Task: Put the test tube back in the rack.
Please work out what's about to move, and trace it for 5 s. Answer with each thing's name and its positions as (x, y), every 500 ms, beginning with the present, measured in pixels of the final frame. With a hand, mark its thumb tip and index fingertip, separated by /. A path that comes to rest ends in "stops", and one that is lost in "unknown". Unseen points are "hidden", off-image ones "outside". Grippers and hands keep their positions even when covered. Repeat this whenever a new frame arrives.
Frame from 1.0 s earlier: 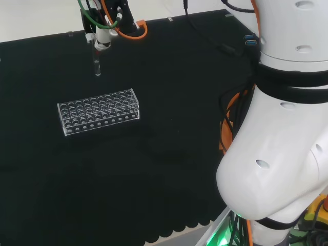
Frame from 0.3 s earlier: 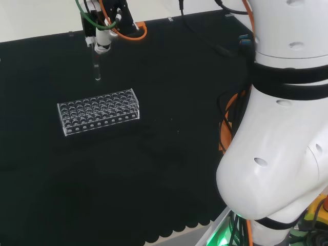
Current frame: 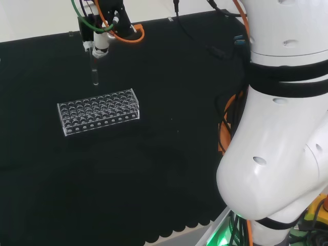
clear glass test tube: (94, 67) (91, 72) (94, 77) (95, 79) (97, 81) (98, 83) (98, 85) (98, 88) (101, 92) stops
black and white robot hand: (97, 55)/(88, 48) (95, 59)/(86, 53) (96, 65)/(87, 58) (98, 66)/(89, 60) (99, 68)/(91, 61) (100, 69)/(91, 62) (100, 70)/(92, 64) (100, 73)/(92, 67) (104, 77)/(96, 70) (107, 83)/(99, 76) (104, 80)/(96, 75)

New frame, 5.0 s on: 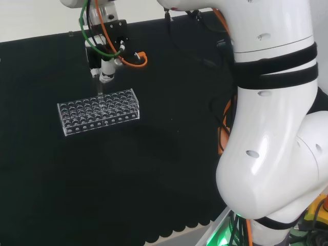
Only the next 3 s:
clear glass test tube: (100, 95) (100, 96) (100, 100) (99, 103) stops
black and white robot hand: (104, 80)/(96, 75) (102, 83)/(94, 77) (100, 86)/(92, 81) (100, 90)/(91, 85) (98, 90)/(88, 83) (95, 92)/(81, 78) (96, 87)/(80, 72)

